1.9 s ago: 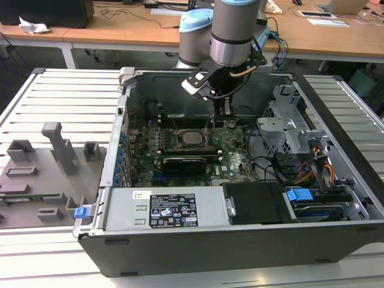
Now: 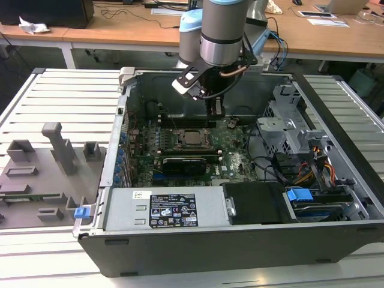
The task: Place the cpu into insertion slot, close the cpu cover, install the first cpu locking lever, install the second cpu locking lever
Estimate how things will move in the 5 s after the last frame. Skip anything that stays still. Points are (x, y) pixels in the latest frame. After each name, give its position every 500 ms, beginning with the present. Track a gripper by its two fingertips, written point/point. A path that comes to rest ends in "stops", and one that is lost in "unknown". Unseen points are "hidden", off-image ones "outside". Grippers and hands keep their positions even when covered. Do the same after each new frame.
metal CPU socket cover: (206, 127) (202, 130) (194, 136) (194, 136) stops
gripper: (211, 127)/(211, 126) (208, 127)/(208, 127) (194, 133)/(194, 133) (192, 135)/(192, 135) (188, 136)/(188, 136) (186, 139)/(186, 139) (186, 138)/(186, 138) (188, 137)/(188, 137) (190, 137)/(190, 137) stops

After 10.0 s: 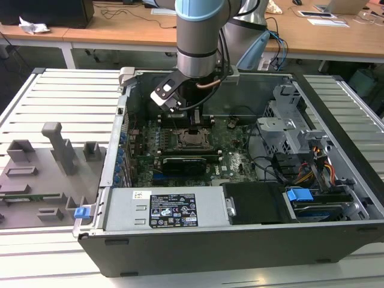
gripper: (193, 134)/(193, 134) (193, 134)/(193, 133) (193, 133)/(193, 133) (193, 133)/(193, 132) (193, 132)/(193, 132) (193, 132)/(193, 132) (193, 132)/(193, 131) (193, 128)/(193, 128) (194, 126)/(194, 125) (194, 123)/(194, 123) (194, 119)/(194, 119)

